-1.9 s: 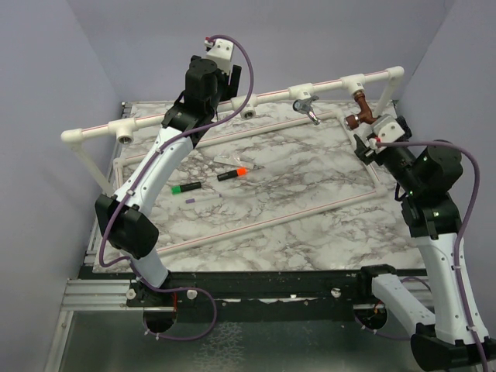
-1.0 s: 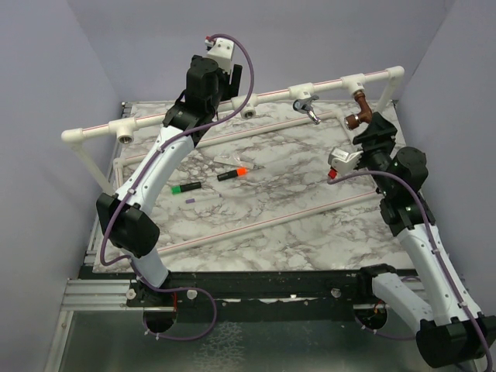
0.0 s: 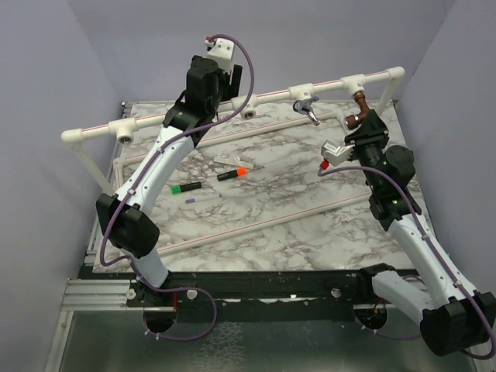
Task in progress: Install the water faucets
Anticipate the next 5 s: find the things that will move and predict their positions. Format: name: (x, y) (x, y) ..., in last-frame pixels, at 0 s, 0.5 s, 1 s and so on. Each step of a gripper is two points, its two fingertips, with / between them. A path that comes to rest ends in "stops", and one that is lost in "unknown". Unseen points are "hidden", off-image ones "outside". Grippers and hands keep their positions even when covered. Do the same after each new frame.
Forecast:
brown faucet: (362, 113) (360, 112) (360, 109) (364, 108) (367, 107) (370, 106) stops
robot's right gripper: (367, 116)/(368, 111) (364, 116)/(370, 111) (361, 115)/(371, 110) (360, 113)/(372, 113) (361, 111)/(368, 117) (362, 110)/(363, 119) (361, 110)/(367, 121) (355, 107)/(374, 118) (356, 107)/(381, 111) (361, 107)/(377, 110) (360, 106)/(372, 109)

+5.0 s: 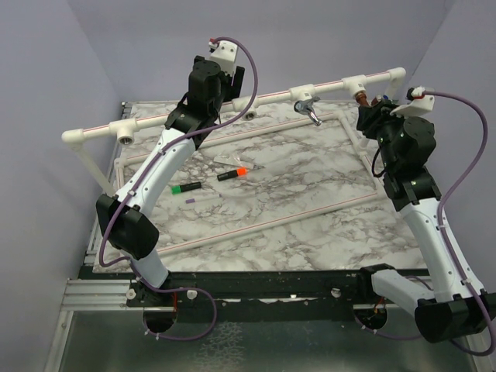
brown faucet: (372, 109) (372, 109) (364, 104) (353, 104) (347, 104) (349, 106) (356, 110) stops
white pipe frame: (236, 155) (236, 154) (229, 152) (220, 153) (214, 154) (216, 155) (222, 157) stops
chrome faucet: (308, 110) (307, 109) (300, 104) (289, 103) (283, 104) (285, 106) (291, 111) stops
robot's left gripper: (209, 76)/(234, 82) (209, 75)/(233, 82) (198, 74)/(225, 80) (182, 78)/(212, 84) (173, 81)/(203, 86) (176, 83)/(206, 88) (184, 84)/(214, 90) stops
robot's right gripper: (360, 106)/(373, 109) (361, 107)/(369, 110) (354, 99)/(357, 103) (345, 97)/(346, 103) (340, 98)/(340, 105) (338, 94)/(343, 108) (334, 111)/(346, 124) (342, 131)/(364, 135) (360, 141)/(376, 140) (355, 146)/(374, 133) (352, 127)/(367, 112)

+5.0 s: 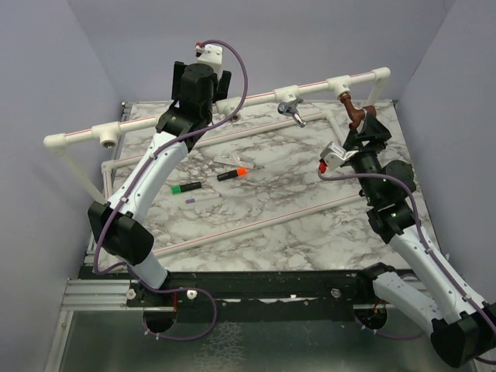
brown faucet: (357, 112) (357, 112) (356, 112) (354, 112) (351, 114) stops
robot's right gripper: (352, 127)/(367, 112) (349, 120)/(356, 111) (352, 113)/(356, 109) (348, 113)/(354, 110) (346, 111)/(352, 112) (349, 110)/(351, 114) (348, 110)/(348, 115) (349, 103)/(345, 119) (350, 110)/(349, 127) (352, 126)/(364, 138) (356, 136)/(382, 129)

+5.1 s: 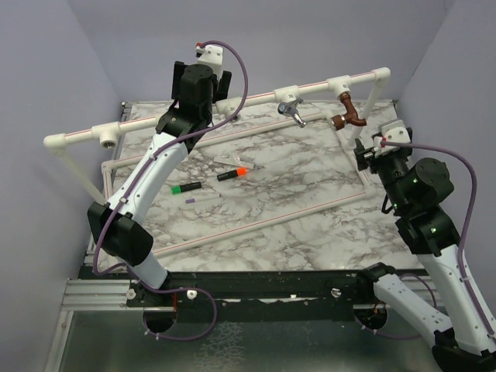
robot's right gripper: (357, 138)/(383, 127) (356, 141)/(371, 123) (357, 124)/(362, 109) (353, 116)/(355, 108) (352, 114)/(353, 112) (349, 117)/(354, 113) (344, 117)/(354, 115) (344, 114)/(353, 118) (348, 112)/(351, 120) (352, 109)/(353, 121) (353, 110)/(356, 126)

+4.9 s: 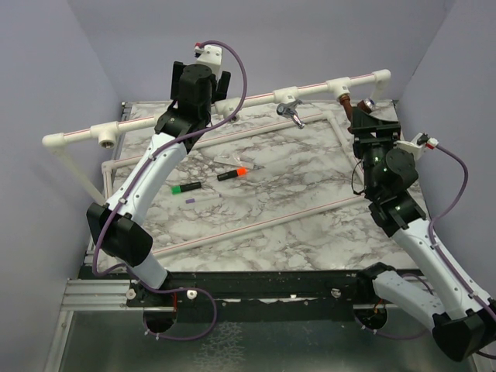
robot's right gripper: (353, 108)/(355, 124) (351, 124)/(360, 138) (358, 133)/(383, 136) (361, 142)/(387, 130) (372, 137)/(383, 121) (371, 123)/(375, 106) (359, 125)/(357, 107) (352, 124)/(350, 110) (351, 120)/(352, 113) (344, 117)/(349, 113) (340, 105)/(341, 105)

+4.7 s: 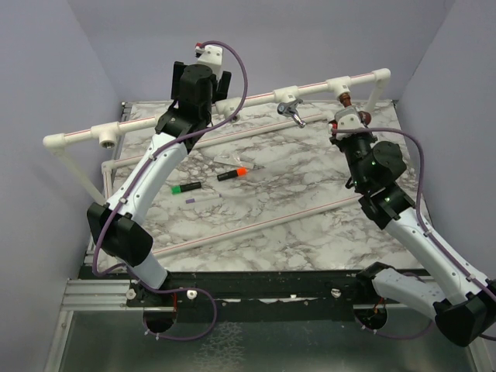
robot's right gripper: (343, 114)/(349, 111) (335, 103)/(335, 103) (342, 100)/(358, 100) (342, 124)/(373, 111) (333, 136)/(357, 118) (345, 125)/(368, 110) (352, 116)/(358, 112) (348, 117)/(355, 114) (346, 113)/(351, 114) (347, 109)/(348, 113) (348, 107)/(346, 112)

